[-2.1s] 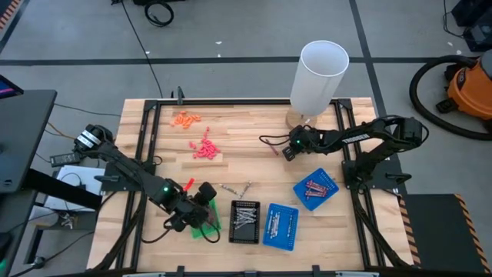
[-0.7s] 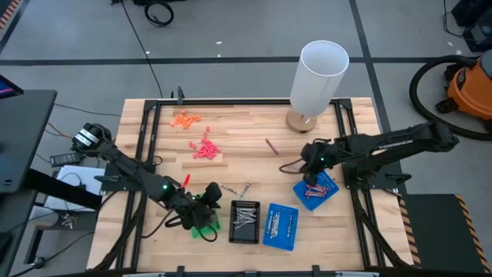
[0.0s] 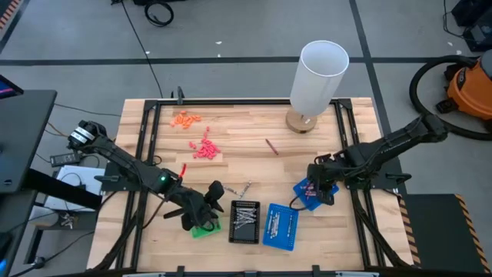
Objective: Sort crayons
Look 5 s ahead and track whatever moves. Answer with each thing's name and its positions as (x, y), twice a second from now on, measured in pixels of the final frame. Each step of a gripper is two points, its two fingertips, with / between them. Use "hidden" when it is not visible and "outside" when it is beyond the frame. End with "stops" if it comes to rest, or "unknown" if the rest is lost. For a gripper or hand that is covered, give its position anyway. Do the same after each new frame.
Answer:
pink crayon: (272, 147) (272, 147) (272, 147) (272, 147) hidden hidden hidden hidden hidden (241, 168) (238, 170)
robot's left gripper: (224, 211)/(219, 216) (224, 210)/(220, 215) (226, 200)/(224, 207) (226, 199)/(223, 206) (225, 199)/(223, 206) (224, 199)/(222, 206) (224, 199)/(222, 206) (223, 199)/(221, 206) (224, 197)/(222, 204) (237, 183)/(237, 190) (245, 173)/(246, 180)
robot's right gripper: (314, 190)/(314, 188) (312, 187)/(312, 185) (286, 162)/(287, 159) (277, 153)/(278, 150) (270, 148)/(272, 146) (268, 145)/(269, 143) (267, 144)/(267, 144) (262, 151)/(263, 150) (253, 157)/(253, 156) (240, 170)/(240, 169) (238, 170)/(238, 169)

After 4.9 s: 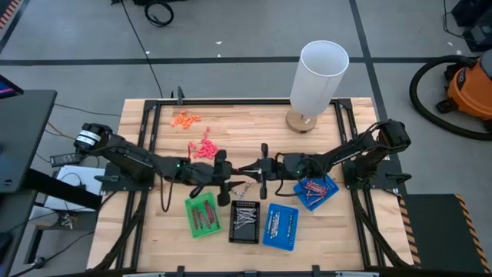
pink crayon: (238, 170) (238, 171) (238, 172) (237, 174) (236, 181) hidden hidden hidden hidden hidden (208, 213)
robot's left gripper: (245, 174)/(245, 181) (248, 169)/(249, 177) (249, 170)/(249, 173) (246, 173)/(247, 174) (236, 188)/(236, 189) (214, 206)/(213, 207) (205, 208)/(205, 210) (198, 204)/(198, 205) (201, 203)/(200, 205) (202, 203)/(200, 205) (210, 198)/(205, 204)
robot's right gripper: (238, 171)/(238, 170) (238, 170)/(238, 169) (238, 171)/(238, 169) (241, 175)/(242, 171) (248, 179)/(248, 173) stops

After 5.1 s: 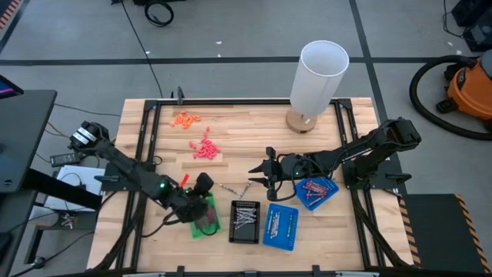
robot's left gripper: (212, 195)/(208, 201) (225, 183)/(222, 190) (229, 183)/(227, 189) (230, 185)/(227, 190) (231, 184)/(229, 190) (231, 186)/(228, 192) (229, 189)/(229, 189) (229, 180)/(229, 180) (227, 178)/(227, 178) (241, 184)/(241, 184) (257, 200)/(257, 200)
robot's right gripper: (248, 178)/(249, 173) (248, 178)/(249, 173) (249, 178)/(249, 172) (248, 178)/(249, 172) (248, 178)/(248, 172) (248, 178)/(248, 172) (248, 178)/(249, 172) (249, 176)/(249, 170) (259, 165)/(260, 158) (274, 157)/(276, 152) (281, 151)/(284, 147)

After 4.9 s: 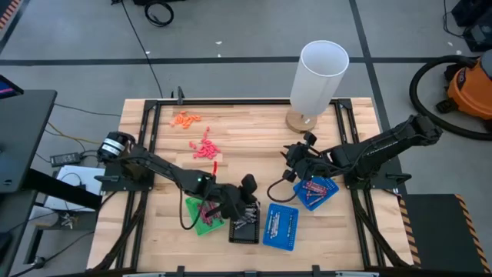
robot's left gripper: (255, 199)/(255, 199) (270, 209)/(269, 210) (271, 223)/(271, 223) (270, 226)/(270, 226) (273, 226)/(270, 225) (272, 218)/(268, 218) (260, 192)/(258, 195) (254, 177)/(254, 181) (247, 183)/(248, 189) (245, 184)/(247, 192) (244, 186)/(246, 192)

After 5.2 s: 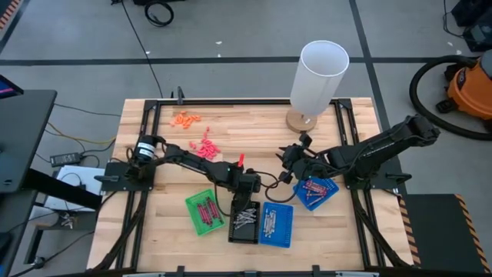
robot's left gripper: (245, 185)/(246, 191) (245, 186)/(245, 186) (246, 182)/(246, 182) (251, 177)/(251, 178) (267, 194)/(267, 195) (278, 209)/(278, 210) (281, 223)/(280, 224) (277, 226)/(276, 226) (275, 228)/(274, 228) (277, 228)/(273, 228) (274, 218)/(270, 218)

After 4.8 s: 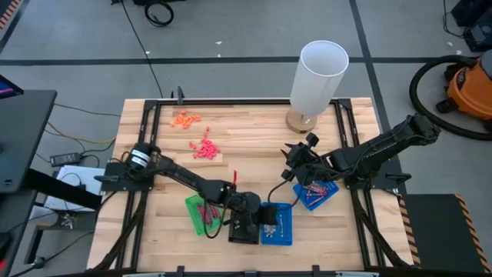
robot's left gripper: (278, 224)/(274, 224) (267, 208)/(263, 209) (243, 185)/(239, 188) (214, 171)/(212, 176) (198, 155)/(198, 161) (192, 145)/(193, 150) (190, 147)/(191, 151) (193, 153)/(193, 157) stops
robot's right gripper: (282, 149)/(285, 145) (282, 150)/(285, 145) (282, 150)/(286, 146) (289, 154)/(291, 149) (310, 139)/(311, 135) (324, 132)/(325, 129) (318, 141)/(319, 137) stops

